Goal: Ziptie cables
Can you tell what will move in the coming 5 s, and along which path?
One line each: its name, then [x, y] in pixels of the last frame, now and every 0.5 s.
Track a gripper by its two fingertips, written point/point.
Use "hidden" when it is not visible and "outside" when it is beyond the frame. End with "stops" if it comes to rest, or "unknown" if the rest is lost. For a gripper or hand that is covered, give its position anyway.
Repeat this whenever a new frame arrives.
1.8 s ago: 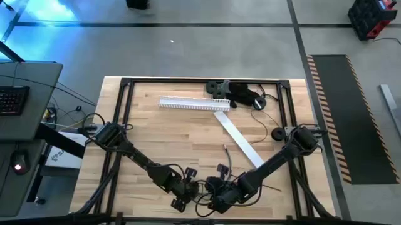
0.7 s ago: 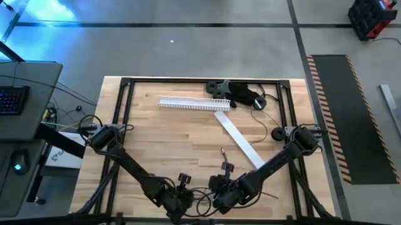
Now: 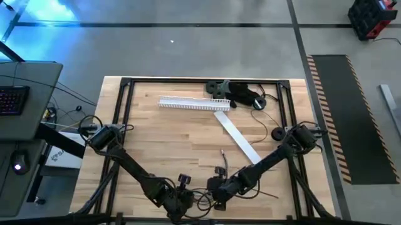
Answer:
bundle of coloured wires: [214, 184] [213, 184] [213, 184] [212, 184] [212, 184] [211, 184] [211, 184] [210, 184] [210, 182] [210, 180] [208, 177]
black zip tie: [253, 189] [253, 188] [250, 191] [248, 194] [247, 196] [247, 196] [246, 195] [246, 195] [244, 193] [242, 191] [242, 183]
left gripper: [195, 198]/[194, 201] [195, 198]/[194, 201] [190, 196]/[189, 199] [186, 195]/[185, 197] [184, 193]/[182, 196] [190, 194]/[189, 196] [197, 195]/[195, 197] [202, 195]/[200, 198] [201, 195]/[199, 198] [200, 196]/[199, 198] [202, 189]/[200, 192]

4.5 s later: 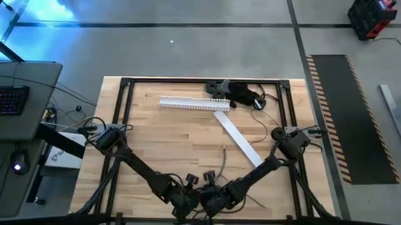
bundle of coloured wires: [210, 180] [208, 177] [206, 173] [204, 170] stops
black zip tie: [242, 191] [242, 183] [242, 175] [242, 167] stops
black zip tie: [200, 197] [201, 190] [201, 184] [201, 178] stops
left gripper: [200, 196]/[199, 198] [202, 189]/[200, 192] [203, 183]/[201, 186] [204, 177]/[202, 180] [203, 173]/[202, 181] [202, 170]/[202, 182] [203, 171]/[203, 180] [205, 172]/[203, 179] [205, 175]/[205, 178] stops
right gripper: [200, 192]/[199, 195] [208, 190]/[207, 193] [216, 188]/[215, 191] [224, 186]/[223, 189] [223, 186]/[222, 188] [222, 185]/[222, 187] [221, 185]/[221, 187] [220, 183]/[220, 186] [220, 179]/[219, 185] [212, 175]/[210, 183] [207, 174]/[205, 181]

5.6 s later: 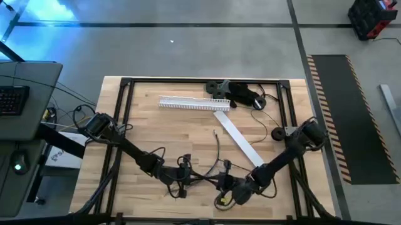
black zip tie: [242, 167] [241, 169] [237, 169] [234, 169] [235, 167] [235, 166] [236, 165] [237, 162] stops
black zip tie: [206, 178] [216, 181] [219, 180] [221, 179] [214, 195] [209, 199] [207, 198] [210, 194] [212, 191] stops
left gripper: [206, 177]/[205, 179] [204, 178]/[204, 179] [201, 176]/[200, 178] [199, 174]/[197, 177] [198, 175]/[196, 178] [198, 176]/[196, 178] [199, 176]/[197, 179] [201, 175]/[200, 178] [203, 175]/[202, 178] [203, 174]/[202, 182] [204, 176]/[203, 179]
right gripper: [207, 178]/[207, 179] [225, 184]/[224, 186] [241, 180]/[241, 182] [258, 177]/[257, 179] [237, 186]/[234, 192] [219, 186]/[216, 194] [206, 185]/[203, 193] [208, 182]/[204, 190] [208, 180]/[205, 186] [206, 179]/[205, 182] [206, 179]/[205, 182]

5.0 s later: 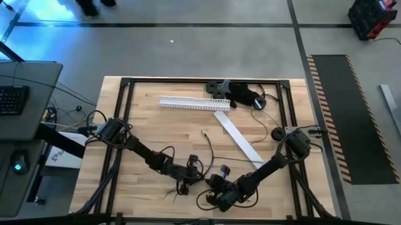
black zip tie: [238, 160] [237, 159] [233, 154] stops
black zip tie: [212, 189] [214, 187] [221, 184] [225, 180] [228, 178] [228, 178] [229, 179] [229, 180] stops
right gripper: [206, 179]/[205, 182] [207, 178]/[206, 181] [215, 180]/[214, 182] [212, 176]/[210, 182] [209, 173]/[207, 181] [209, 172]/[207, 179] [211, 171]/[208, 179] [211, 172]/[208, 180] [211, 173]/[209, 180] stops

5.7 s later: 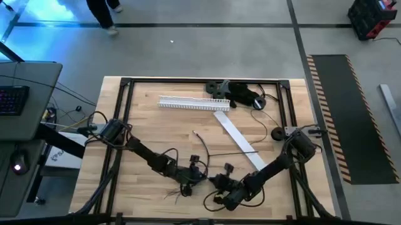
black zip tie: [233, 153] [232, 153] [232, 153] [232, 153] [232, 153] [232, 153] [232, 153] [232, 153] [234, 156] [238, 165] [242, 176]
black zip tie: [229, 184] [228, 188] [226, 193] [226, 194] [226, 194] [226, 194] [226, 194] [226, 194] [226, 195] [224, 198] [221, 201]
white slotted cable duct: [194, 103] [194, 103] [194, 103] [194, 103] [194, 103] [193, 104] [188, 117] [182, 131] [184, 126] [185, 130] [188, 136]
left gripper: [207, 176]/[206, 179] [204, 175]/[203, 179] [201, 168]/[198, 177] [191, 143]/[190, 152] [187, 108]/[190, 119] [186, 108]/[189, 121] [182, 120]/[184, 130] [175, 134]/[177, 140] [175, 131]/[178, 137] [176, 135]/[179, 141] [178, 140]/[181, 145]
right gripper: [210, 178]/[209, 180] [213, 180]/[212, 184] [221, 184]/[218, 190] [227, 177]/[225, 185] [231, 169]/[229, 176] [229, 170]/[227, 178] [229, 177]/[227, 185] [223, 176]/[222, 185] [209, 159]/[210, 167] [204, 148]/[205, 156] [203, 144]/[204, 151]

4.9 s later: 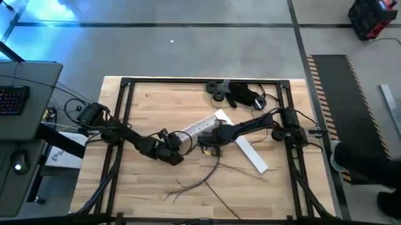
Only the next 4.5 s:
bundle of coloured wires: [202, 173] [208, 181] [209, 183] [209, 183] [209, 183] [209, 183] [209, 183] [208, 183] [204, 178] [206, 179]
black zip tie: [242, 171] [241, 197] [240, 201] [240, 201] [240, 201] [241, 201] [243, 202] [240, 201] [230, 198] [229, 199]
black zip tie: [222, 200] [214, 205] [212, 206] [212, 206] [212, 206] [211, 206] [211, 206] [211, 205] [208, 203] [206, 204]
white slotted cable duct: [187, 134] [191, 146] stops
left gripper: [177, 138]/[180, 144] [183, 146]/[184, 152] [184, 153]/[184, 163] [184, 170]/[183, 181] [182, 182]/[180, 191] [179, 185]/[178, 193] [178, 186]/[178, 192] [178, 187]/[177, 190] [177, 183]/[176, 187] [182, 182]/[182, 187]
right gripper: [200, 139]/[200, 146] [217, 165]/[216, 170] [236, 175]/[235, 182] [241, 168]/[240, 176] [237, 166]/[238, 173] [233, 168]/[235, 174] [233, 169]/[235, 174] [234, 170]/[235, 172] stops

